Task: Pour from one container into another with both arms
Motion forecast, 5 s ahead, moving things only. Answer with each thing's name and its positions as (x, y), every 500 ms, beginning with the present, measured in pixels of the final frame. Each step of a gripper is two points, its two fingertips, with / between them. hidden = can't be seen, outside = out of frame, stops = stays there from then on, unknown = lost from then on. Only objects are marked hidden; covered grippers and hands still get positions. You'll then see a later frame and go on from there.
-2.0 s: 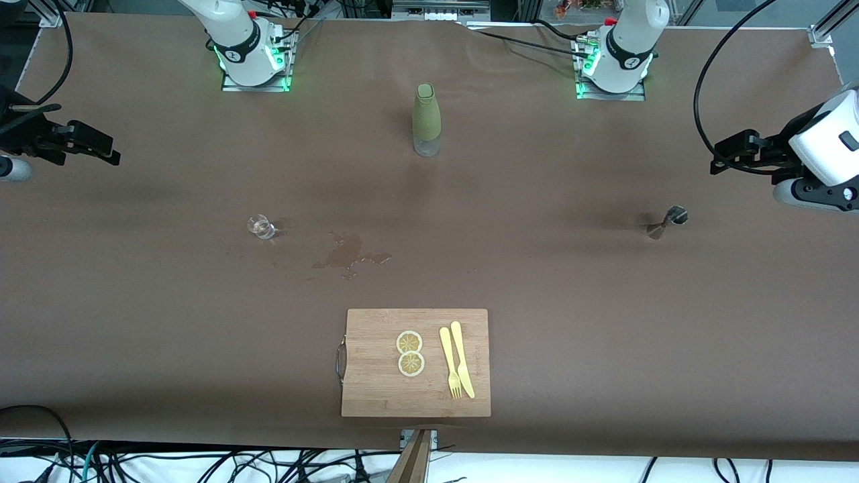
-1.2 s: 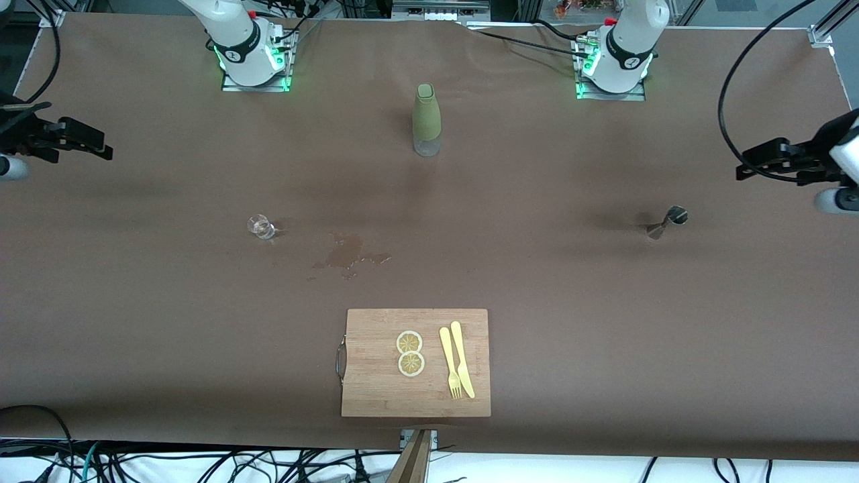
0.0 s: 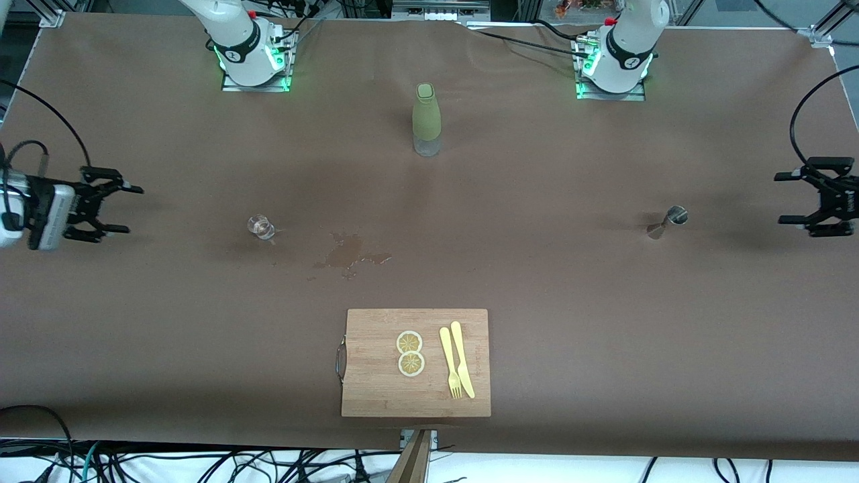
small clear glass: (262, 228) (262, 228) (262, 228) (262, 228) (262, 228) (261, 228) (260, 228) (259, 231) (272, 234) (292, 236) (326, 236)
metal jigger: (667, 223) (667, 223) (667, 223) (667, 223) (668, 222) (669, 222) (669, 222) (612, 240) (543, 252) (474, 261) (428, 256)
robot's left gripper: (775, 178)/(779, 217) (745, 188)/(739, 227) (705, 197)/(701, 232) (673, 208)/(671, 241) (662, 210)/(659, 243) (659, 217)/(657, 234) (661, 220)/(660, 229) (616, 234)/(615, 242) (535, 254)/(533, 262) (465, 259)/(463, 268) (414, 259)/(413, 268)
robot's right gripper: (128, 227)/(141, 191) (189, 245)/(194, 209) (239, 248)/(238, 213) (267, 241)/(262, 209) (275, 237)/(269, 207) (280, 231)/(278, 217) (281, 228)/(280, 221) (282, 232)/(282, 226) (291, 236)/(290, 230) (319, 240)/(318, 233) (352, 241)/(352, 234)

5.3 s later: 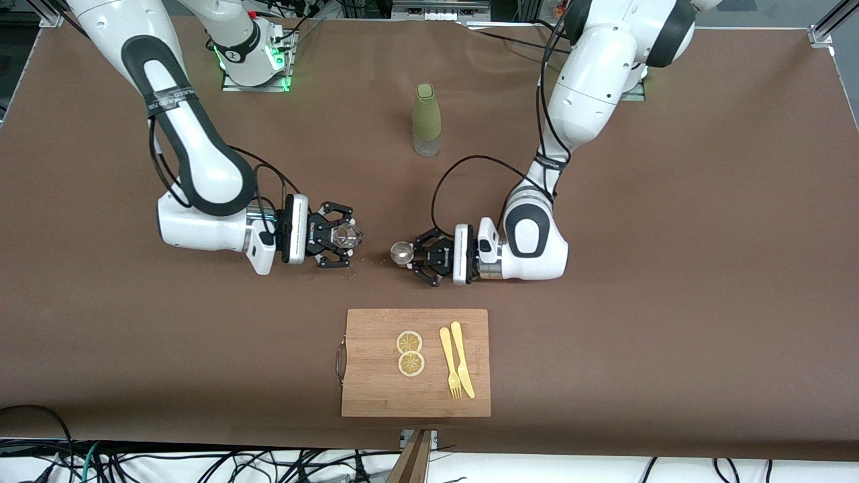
small clear glass: (345, 236) (357, 236) (360, 237) (362, 238) (364, 238) (366, 239) (366, 240) (365, 240) (356, 239) (311, 241) (266, 239)
metal jigger: (401, 254) (384, 247) (380, 246) (380, 246) (380, 246) (380, 246) (380, 246) (381, 247) (388, 252) (437, 260) (507, 259)
robot's left gripper: (396, 252)/(396, 261) (380, 246)/(380, 255) (375, 243)/(375, 252) (376, 244)/(376, 252) (376, 244)/(376, 253) (376, 244)/(376, 253) (376, 244)/(376, 253) (375, 244)/(375, 253) (384, 253)/(384, 262) (425, 263)/(425, 272) (500, 259)/(499, 267)
robot's right gripper: (366, 241)/(366, 235) (375, 242)/(375, 236) (375, 244)/(376, 238) (369, 245)/(370, 239) (368, 246)/(368, 240) (368, 246)/(368, 240) (369, 246)/(369, 240) (367, 249)/(368, 243) (376, 249)/(376, 243) (323, 247)/(323, 241) (283, 243)/(283, 237)

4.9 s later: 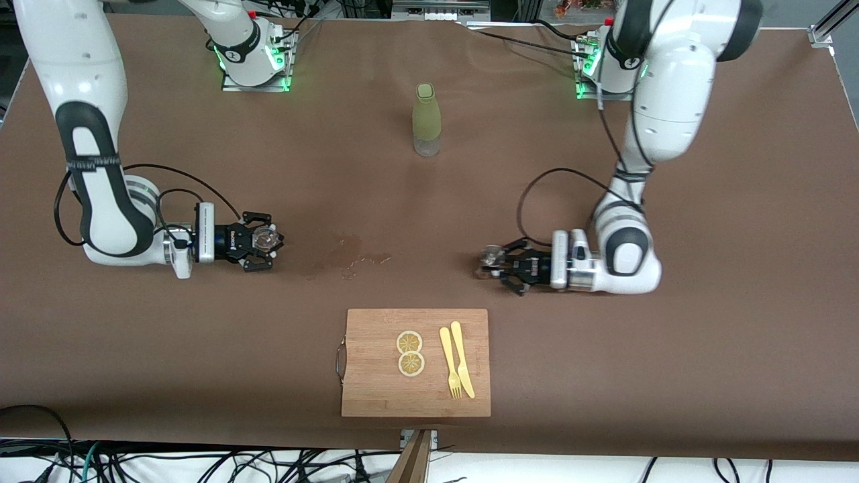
metal jigger: (489, 262) (571, 248) (654, 234) (662, 229) (658, 227) stops
robot's left gripper: (480, 260)/(479, 269) (572, 249)/(571, 257) (646, 233)/(646, 241) (653, 228)/(653, 236) (649, 226)/(649, 234) (648, 224)/(648, 233) (690, 215)/(685, 248) (739, 202)/(735, 242) (737, 195)/(745, 235) (749, 207)/(783, 247) (747, 204)/(787, 241)
robot's right gripper: (290, 243)/(290, 238) (271, 239)/(271, 234) (278, 239)/(278, 231) (261, 248)/(260, 218) (225, 249)/(225, 215) (187, 242)/(193, 205) (151, 232)/(167, 199) (107, 226)/(141, 204) (69, 191)/(118, 187) (30, 167)/(84, 167) (36, 167)/(88, 167)

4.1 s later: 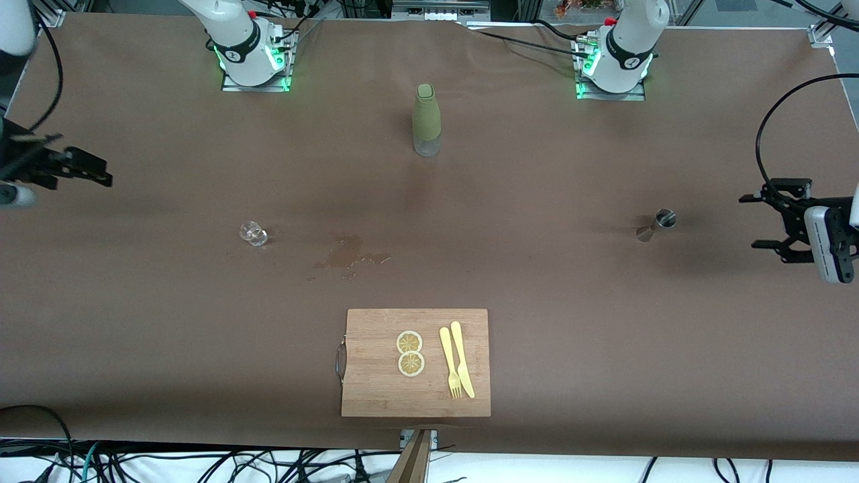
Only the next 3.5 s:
robot's left gripper: (742, 201)/(754, 242) (747, 204)/(787, 241) (747, 204)/(787, 241) (745, 203)/(788, 236) (742, 202)/(786, 234) (742, 201)/(786, 231) (742, 201)/(786, 231) (737, 197)/(782, 223)
robot's right gripper: (57, 184)/(108, 182) (33, 167)/(86, 167) (37, 167)/(89, 167) stops

